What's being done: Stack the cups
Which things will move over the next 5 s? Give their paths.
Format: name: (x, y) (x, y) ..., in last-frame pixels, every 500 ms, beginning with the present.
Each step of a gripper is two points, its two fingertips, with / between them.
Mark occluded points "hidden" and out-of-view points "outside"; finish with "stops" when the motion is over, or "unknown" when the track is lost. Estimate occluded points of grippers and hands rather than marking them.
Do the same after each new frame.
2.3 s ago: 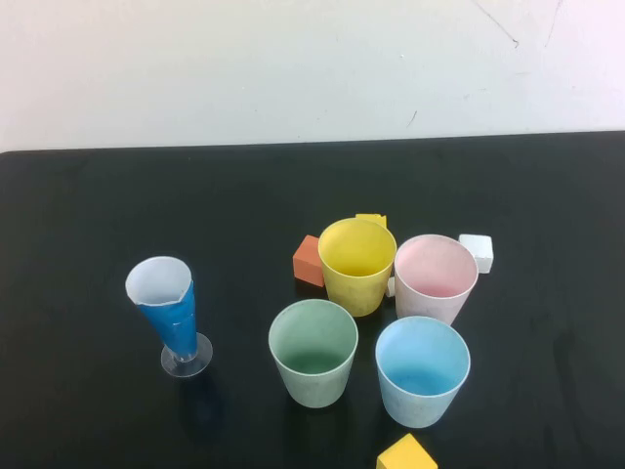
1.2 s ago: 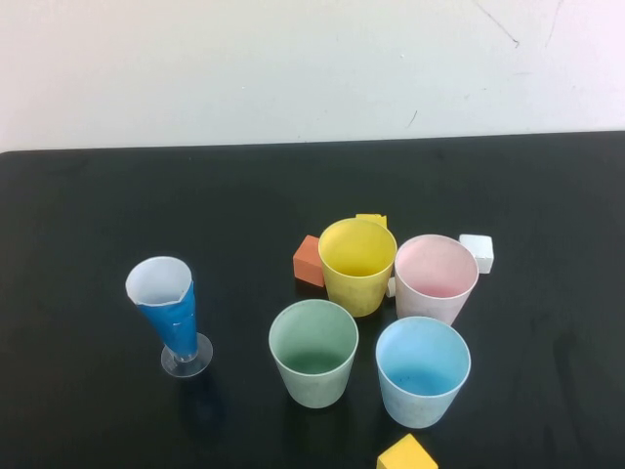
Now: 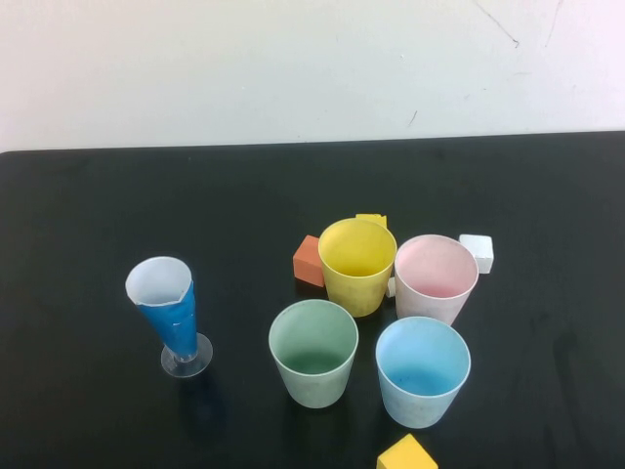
green cup: (313, 353) (313, 353) (313, 353) (313, 353) (313, 353) (313, 310) (349, 287) (422, 334) (425, 362) stops
robot's left gripper: outside outside (83, 371)/(83, 371) (223, 270)/(224, 270) (290, 285)/(335, 312) (314, 324)/(317, 326) (336, 261)/(337, 262) (414, 316)/(415, 317) (382, 285)/(408, 308) (268, 266)/(268, 266) (111, 467)/(112, 467)

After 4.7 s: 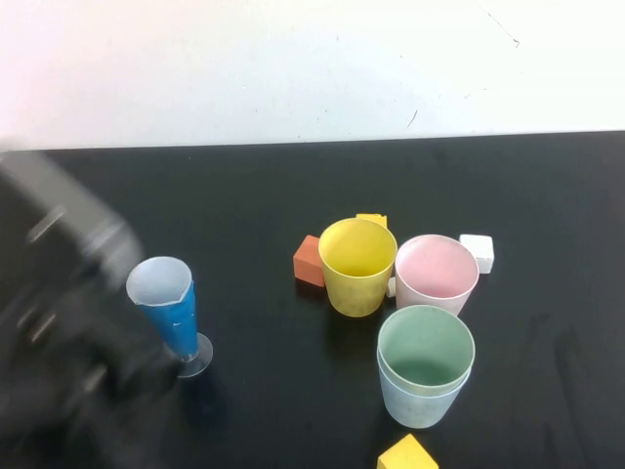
pink cup: (435, 281) (435, 281) (435, 281) (435, 281) (437, 248) (433, 217) (394, 235) (355, 252) (368, 251) (408, 108) (466, 232)
yellow cup: (357, 267) (357, 267) (357, 267) (357, 267) (357, 267) (357, 267) (357, 267) (357, 267) (365, 268) (397, 123) (454, 249)
green and white glue stick: (418, 271) (418, 271) (418, 271) (418, 271) (411, 258) (404, 245) stops
robot's left gripper: (173, 385)/(173, 385) outside outside outside outside outside outside outside outside outside outside
robot's right gripper: outside outside (534, 222)/(534, 222) (472, 238)/(481, 217) (437, 288)/(451, 267) (449, 149)/(450, 148) (379, 167)/(380, 165) (362, 220)/(375, 202) (362, 257)/(369, 248) (403, 102)/(408, 96) (458, 248)/(462, 241)

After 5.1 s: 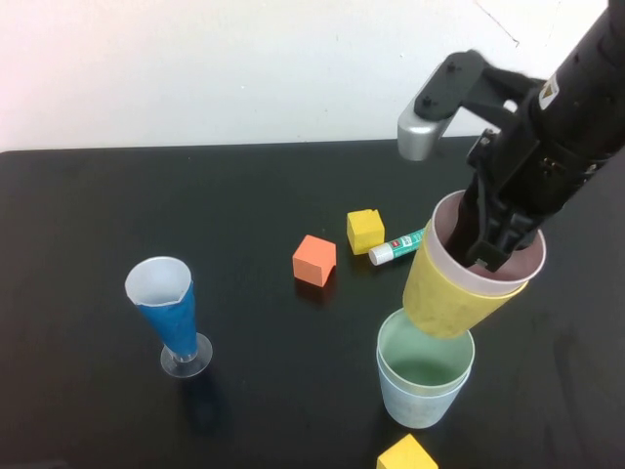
pink cup: (478, 257) (463, 274) (445, 297) (433, 317) (420, 337) stops
yellow cup: (466, 275) (453, 291) (439, 315) (428, 333) (417, 351) stops
robot's left gripper: outside outside outside outside outside (7, 456)/(7, 457) outside stops
robot's right gripper: (453, 257)/(456, 251) (427, 278)/(429, 270) (424, 294)/(428, 284) (441, 266)/(445, 254) (529, 315)/(530, 308) (574, 378)/(575, 376) (573, 378)/(574, 375) outside outside outside outside

